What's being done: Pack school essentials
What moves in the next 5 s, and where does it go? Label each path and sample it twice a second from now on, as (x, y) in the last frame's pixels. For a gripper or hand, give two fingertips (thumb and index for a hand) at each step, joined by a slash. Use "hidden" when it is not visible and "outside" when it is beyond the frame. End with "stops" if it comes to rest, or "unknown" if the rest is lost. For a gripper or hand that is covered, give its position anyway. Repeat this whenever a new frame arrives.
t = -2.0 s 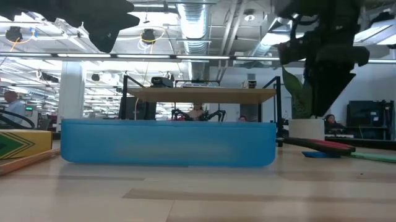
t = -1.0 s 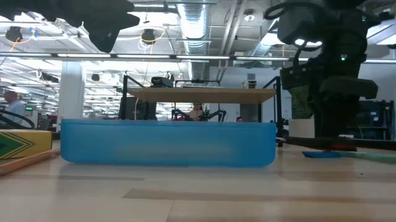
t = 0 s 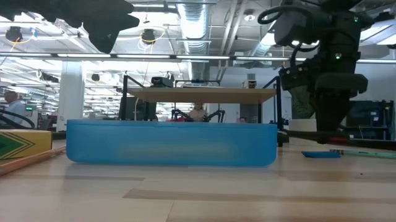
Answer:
red and black scissors: (298, 134) (263, 105) (228, 76) (201, 71) (184, 102) (202, 150) stops
translucent blue pencil box: (171, 143) (171, 143) (171, 143) (171, 143) (171, 143) (180, 144) stops
robot's left gripper: (138, 20)/(133, 11) (138, 13)/(133, 3) outside outside outside outside outside stops
robot's right gripper: (323, 141)/(322, 140) (286, 114)/(286, 116) (243, 57)/(242, 63) (212, 85)/(211, 89) (223, 121)/(218, 123) (250, 100)/(242, 106) (331, 115)/(326, 117) (332, 135)/(329, 135) (330, 154)/(328, 151) (339, 154)/(337, 151) (344, 154)/(343, 152)

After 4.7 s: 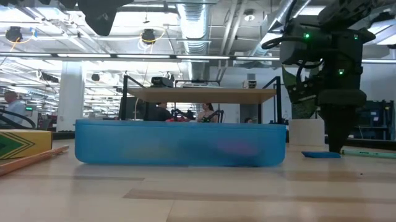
mint green pencil: (366, 154) (368, 154) (368, 154) (366, 155) (365, 155) (365, 155) (365, 155) (362, 154) (358, 153) (350, 152) (342, 152)
robot's right gripper: (341, 154)/(340, 151) (345, 154)/(344, 153) (338, 148)/(338, 148) (320, 136)/(320, 136) (342, 137)/(336, 137) (342, 152)/(337, 151) (339, 156)/(335, 154) (332, 154)/(332, 154) (329, 154)/(329, 154) (311, 141)/(311, 141) (326, 140)/(319, 140)

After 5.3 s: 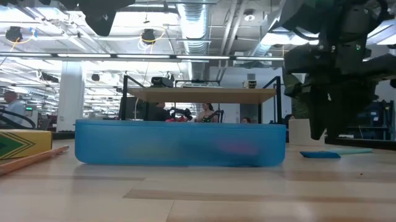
mint green pencil: (342, 152) (342, 152) (347, 152) (352, 153) (352, 153) (351, 154) (350, 155) (350, 155) (350, 155) (347, 154) (342, 154)
robot's left gripper: outside outside outside (134, 1)/outside (134, 1)/outside (134, 2)/outside (134, 2)/outside (133, 5)/outside stops
robot's right gripper: (328, 139)/(312, 137) (327, 141)/(312, 139) (323, 162)/(309, 158) (319, 162)/(309, 159) (313, 161)/(311, 160) (298, 148)/(298, 148) (297, 143)/(297, 143) (323, 138)/(321, 138) (374, 126)/(369, 127) outside outside

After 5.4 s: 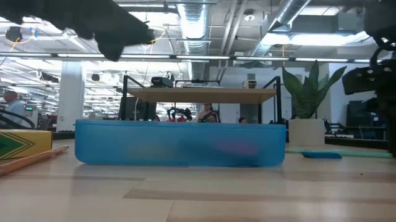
mint green pencil: (337, 153) (325, 152) (317, 152) (317, 152) (317, 152) (317, 152) (315, 152) (319, 150) stops
human hand: outside outside outside outside outside outside outside (383, 139)/(376, 139) (385, 130)/(386, 137) outside outside
robot's left gripper: (152, 39)/(149, 32) (173, 65)/(171, 58) (177, 63)/(174, 56) stops
robot's right gripper: (395, 161)/(395, 161) (356, 152)/(356, 152) (349, 142)/(349, 142) (344, 132)/(342, 133) (361, 168)/(353, 165) (351, 169)/(347, 167) (351, 165)/(351, 165) (360, 140)/(360, 140) (330, 126)/(330, 125) (289, 122)/(291, 122) (288, 132)/(291, 132)

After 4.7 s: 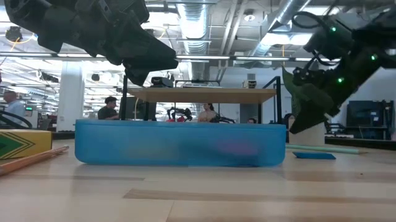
mint green pencil: (321, 149) (321, 149) (321, 149) (321, 149) (325, 150) (330, 151) (334, 152) (332, 153) stops
robot's right gripper: (289, 130)/(291, 131) (287, 132)/(291, 132) (280, 143)/(286, 143) (279, 155)/(283, 154) (281, 156)/(281, 156) (279, 150)/(279, 150) (274, 131)/(274, 131) (267, 119)/(267, 120) (256, 118)/(256, 120) (250, 150)/(250, 147) (252, 131)/(253, 129)

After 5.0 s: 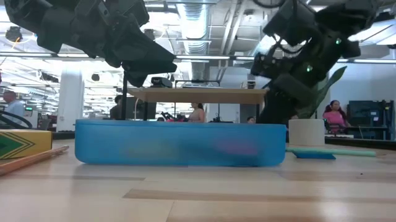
mint green pencil: (329, 152) (329, 152) (329, 152) (329, 152) (329, 152) (329, 152) (329, 152) (327, 151) (327, 152) (333, 153) (340, 155)
robot's right gripper: (252, 131)/(253, 129) (264, 153)/(265, 149) (269, 159)/(269, 157) (278, 154)/(279, 151) (277, 158)/(277, 155) (273, 157)/(273, 154) (270, 156)/(272, 154) (272, 155)/(272, 155) (268, 146)/(268, 146) (267, 137)/(267, 137) (278, 130)/(277, 130)

